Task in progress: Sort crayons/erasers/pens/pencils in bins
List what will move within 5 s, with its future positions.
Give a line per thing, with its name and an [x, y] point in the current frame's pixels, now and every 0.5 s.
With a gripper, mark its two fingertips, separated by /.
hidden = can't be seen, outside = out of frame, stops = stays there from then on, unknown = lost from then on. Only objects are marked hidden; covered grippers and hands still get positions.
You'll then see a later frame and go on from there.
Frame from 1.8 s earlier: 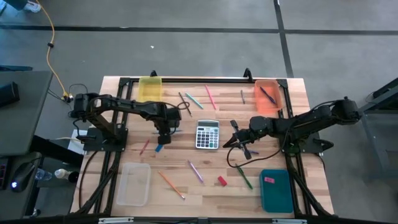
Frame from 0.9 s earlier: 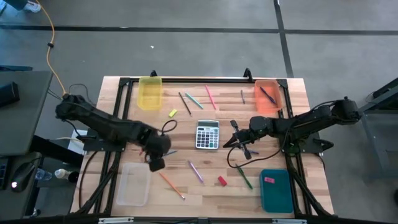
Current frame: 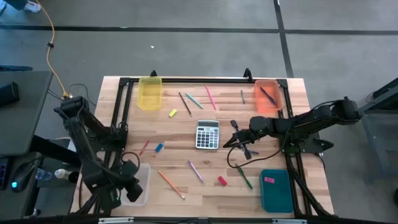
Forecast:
robot's left gripper: [139, 182]/[139, 182] [143, 177]/[143, 178] [174, 159]/[174, 159] [189, 128]/[189, 128] [188, 113]/[188, 113] [187, 113]/[187, 113] [182, 123]/[182, 123] stops
robot's right gripper: [223, 147]/[223, 147] [223, 147]/[223, 147] [221, 139]/[221, 139] [220, 113]/[220, 113] [223, 108]/[223, 108] [229, 123]/[229, 123] [251, 142]/[252, 139] [250, 138]/[252, 134] stops

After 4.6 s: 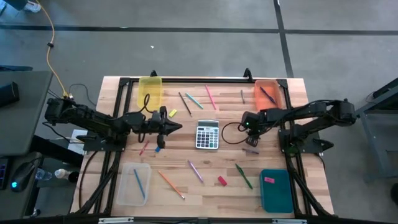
green crayon: hidden hidden hidden [212, 129] [208, 129] [209, 135] [209, 136] [209, 136] [210, 136] [187, 122] hidden
robot's left gripper: [182, 126]/[182, 126] [182, 124]/[182, 124] [182, 123]/[182, 123] [182, 129]/[182, 129] [191, 134]/[190, 139] [208, 137]/[208, 145] [216, 138]/[216, 144] [216, 141]/[216, 141] [213, 139]/[213, 139] [188, 125]/[188, 125] [159, 103]/[159, 103]
robot's right gripper: [251, 137]/[252, 134] [250, 137]/[250, 136] [236, 139]/[236, 139] [213, 131]/[213, 131] [210, 130]/[210, 129] [211, 136]/[211, 135] [211, 136]/[211, 135] [211, 136]/[210, 135] [211, 134]/[211, 126] [216, 129]/[216, 124] [216, 123]/[216, 123]

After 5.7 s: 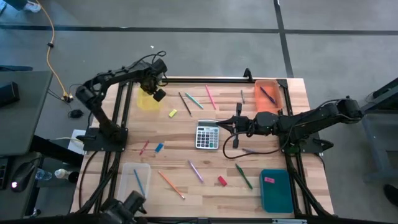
robot's left gripper: [150, 92]/[150, 92] [147, 96]/[147, 96] [146, 96]/[148, 97] [144, 88]/[146, 91] [159, 90]/[159, 90] [174, 114]/[174, 115] [172, 130]/[171, 131] stops
robot's right gripper: [216, 124]/[216, 124] [216, 124]/[216, 124] [216, 124]/[216, 124] [216, 124]/[216, 124] [217, 124]/[217, 124] [218, 132]/[218, 132] [226, 144]/[226, 144] [232, 163]/[234, 158] [224, 181]/[229, 172] stops

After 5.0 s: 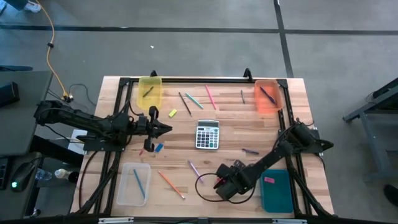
red eraser: [221, 181] hidden hidden hidden hidden hidden hidden [275, 189] stops
robot's right gripper: [224, 181]/[229, 175] [227, 179]/[227, 179] [250, 194]/[250, 193] [273, 188]/[273, 188] [275, 191]/[275, 191] [277, 192]/[278, 187] [279, 191]/[279, 187] [254, 171]/[254, 171] [252, 153]/[252, 153] [254, 154]/[256, 150] [255, 153]/[256, 150]

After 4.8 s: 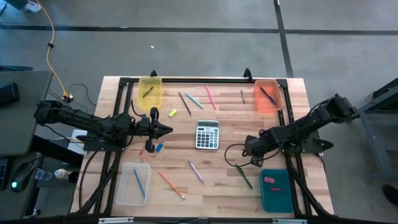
dark blue crayon: hidden hidden hidden [227, 146] [209, 146] [205, 149] [205, 150] [205, 150] [199, 141] [182, 119] [166, 97]
robot's left gripper: [173, 130]/[173, 130] [173, 130]/[173, 130] [173, 130]/[173, 131] [172, 127]/[172, 128] [178, 134]/[178, 136] [197, 147]/[196, 153] [208, 147]/[207, 154] [210, 149]/[210, 153] [211, 150]/[210, 151] [205, 140]/[205, 141] [171, 97]/[172, 97]
robot's right gripper: [255, 153]/[255, 150] [255, 153]/[256, 151] [253, 152]/[253, 152] [227, 149]/[227, 149] [208, 146]/[208, 145] [206, 151]/[206, 151] [206, 152]/[206, 152] [207, 153]/[206, 152] [207, 154]/[206, 151] [206, 153]/[206, 143] [209, 149]/[209, 148]

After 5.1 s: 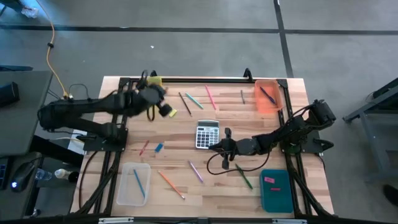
dark blue crayon: [162, 93] hidden hidden hidden [148, 92] hidden [148, 92] stops
robot's left gripper: [165, 90]/[165, 90] [156, 83]/[156, 83] [151, 87]/[151, 88] [148, 87]/[150, 88] [152, 80]/[152, 80] [163, 94]/[163, 94] [168, 137]/[168, 137] [169, 165]/[168, 165] [171, 182]/[169, 186] stops
robot's right gripper: [209, 148]/[209, 148] [209, 149]/[209, 148] [208, 145]/[208, 145] [208, 144]/[208, 144] [208, 140]/[208, 140] [209, 140]/[209, 140] [209, 142]/[209, 142] stops

